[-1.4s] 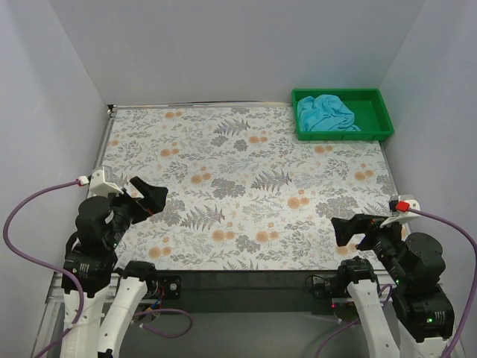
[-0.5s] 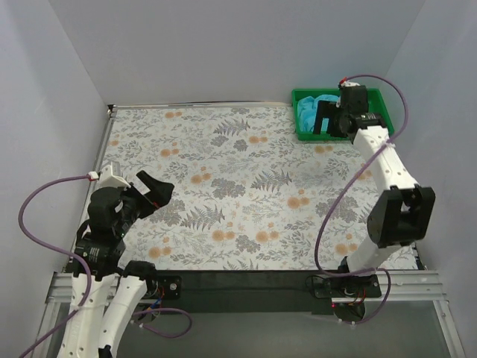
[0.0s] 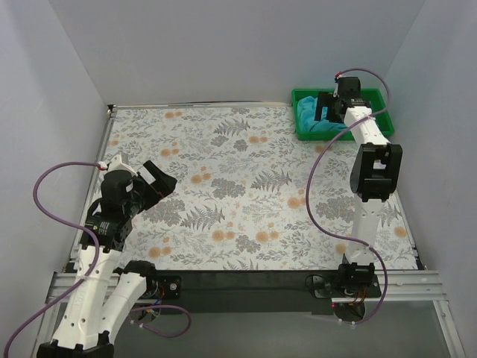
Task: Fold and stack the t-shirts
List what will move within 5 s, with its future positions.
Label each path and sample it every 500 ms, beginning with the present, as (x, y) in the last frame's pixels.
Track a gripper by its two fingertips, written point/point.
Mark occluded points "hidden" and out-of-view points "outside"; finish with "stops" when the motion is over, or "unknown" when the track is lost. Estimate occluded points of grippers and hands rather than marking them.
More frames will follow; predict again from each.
turquoise t-shirt: (325, 114) (294, 123) (263, 131) (233, 139) (242, 168) (250, 192) (250, 192) (250, 192) (249, 188) (245, 175) (236, 139)
robot's left gripper: (153, 194)/(175, 178) (158, 193)/(179, 176) (160, 189)/(181, 173) (160, 189)/(181, 176) (185, 203)/(205, 190) (227, 216)/(251, 216) (247, 211)/(265, 219) (250, 209)/(253, 210) (223, 177)/(227, 178) (166, 148)/(170, 148) (136, 91)/(140, 90)
robot's right gripper: (318, 119)/(341, 121) (323, 125)/(324, 125) (324, 85)/(325, 85) (266, 119)/(267, 119) (272, 194)/(291, 186) (284, 206)/(302, 202) (293, 212)/(308, 213) (281, 209)/(297, 210) (277, 205)/(282, 205) (307, 165)/(308, 165) (340, 123)/(341, 123)

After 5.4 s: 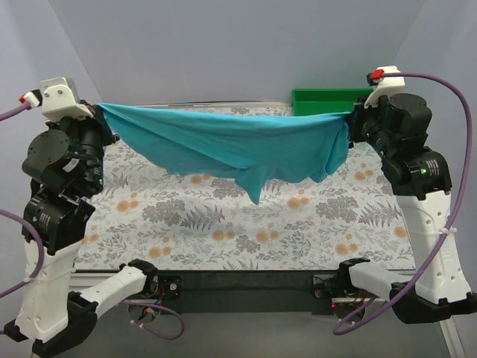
turquoise t-shirt: (233, 146) (238, 160) (242, 174) (247, 187) (244, 184) (241, 181) (241, 181) (241, 180) (241, 180) (249, 176) (247, 183)
robot's left gripper: (99, 104)/(103, 103) (169, 138)/(178, 138) (169, 159)/(194, 153) (190, 224)/(215, 220) (207, 219)/(232, 218) (201, 221)/(225, 220) (199, 231)/(223, 229) (201, 233)/(219, 232) (203, 231)/(207, 231) (189, 214)/(192, 214) (166, 199)/(168, 198)
robot's right gripper: (346, 116)/(348, 116) (309, 149)/(319, 147) (288, 198)/(303, 194) (285, 220)/(298, 219) (289, 220)/(290, 220) (260, 115)/(273, 113) (307, 164)/(322, 165) (322, 167)/(335, 169) (324, 174)/(334, 175) (332, 184)/(333, 184) (330, 217)/(331, 217)

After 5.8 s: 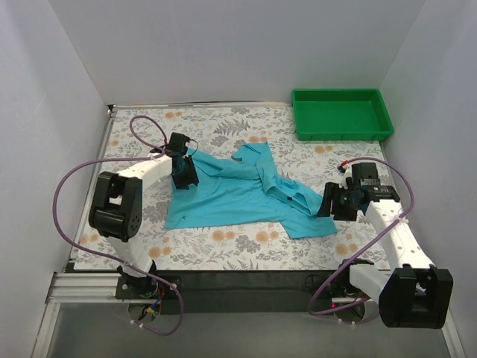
turquoise t-shirt: (244, 194) (243, 192) (240, 188) (240, 187) (240, 187) (240, 187) (240, 187) (239, 183) (236, 173) (225, 136) (235, 132)
robot's left gripper: (188, 188)/(196, 185) (190, 169)/(200, 166) (167, 178)/(192, 168) (155, 216)/(174, 203) (158, 215)/(170, 207) (163, 209)/(166, 207) (160, 205)/(163, 204) (160, 204)/(162, 203) (158, 189)/(160, 188) (128, 91)/(130, 89) (78, 76)/(81, 73)
robot's right gripper: (319, 215)/(332, 217) (319, 216)/(335, 219) (317, 204)/(339, 208) (316, 209)/(338, 213) (316, 210)/(337, 213) (318, 213)/(339, 217) (323, 221)/(334, 224) (321, 228)/(330, 230) (322, 218)/(323, 218) (333, 99)/(334, 99) (398, 96)/(399, 96)

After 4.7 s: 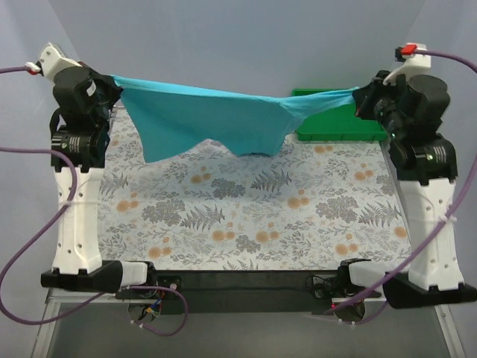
turquoise t-shirt: (220, 118) (238, 148) (233, 187) (232, 203) (233, 193) (233, 194) stops
robot's left gripper: (106, 78)/(109, 75) (52, 84)/(55, 81) (119, 102)/(123, 100) (146, 147)/(149, 146) (149, 143)/(151, 141) (143, 146)/(145, 145) (147, 146)/(149, 145) (150, 159)/(152, 157) (140, 168)/(156, 157) (144, 195)/(159, 183) (147, 199)/(155, 190)
robot's right gripper: (356, 90)/(357, 90) (426, 95)/(427, 95) (359, 85)/(360, 85) (308, 134)/(308, 134) (303, 126)/(303, 126) (302, 140)/(303, 140) (306, 158)/(306, 158) (301, 176)/(306, 177) (309, 169)/(320, 171) (307, 169)/(316, 173) (311, 172)/(312, 172)

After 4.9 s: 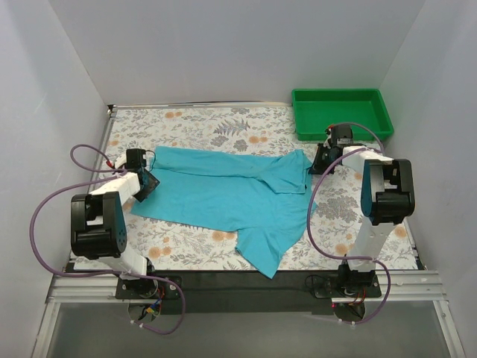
turquoise t-shirt: (233, 197) (240, 198) (247, 199) stops
robot's left gripper: (146, 197)/(154, 188) (158, 209)/(162, 200) (152, 191)/(163, 176) (156, 189)/(167, 177) (157, 188)/(169, 176) (157, 188)/(170, 175) (157, 187)/(169, 175) (160, 183)/(168, 176) (160, 181)/(167, 175) (161, 177)/(163, 176) (159, 172)/(161, 171)
robot's right gripper: (310, 172)/(312, 173) (332, 167)/(333, 168) (324, 161)/(331, 164) (316, 176)/(322, 179) (314, 179)/(317, 181) (316, 176)/(316, 177) (317, 175)/(317, 175) (315, 177)/(316, 177) (315, 178)/(315, 178) (315, 175)/(316, 175) (318, 175)/(318, 175)

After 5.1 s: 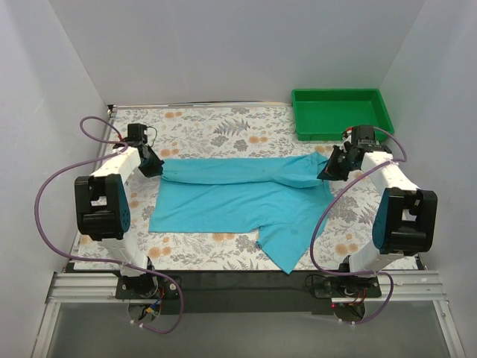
turquoise t-shirt: (249, 201) (249, 201) (249, 201) (250, 200) (254, 198) (259, 196) stops
robot's left gripper: (159, 174)/(161, 172) (156, 182)/(167, 172) (165, 155)/(173, 148) (170, 157)/(177, 151) (169, 155)/(175, 150) (169, 158)/(180, 149) (183, 157)/(190, 152) (181, 156)/(187, 151) (178, 155)/(192, 145) (163, 154)/(181, 141) (157, 198)/(177, 186)
robot's right gripper: (318, 177)/(319, 177) (317, 166)/(326, 170) (315, 154)/(321, 158) (314, 153)/(315, 154) (330, 152)/(331, 152) (327, 149)/(331, 152) (329, 151)/(330, 152) (336, 152)/(336, 152) (334, 147)/(341, 152) (299, 161)/(306, 161) (292, 179)/(299, 176)

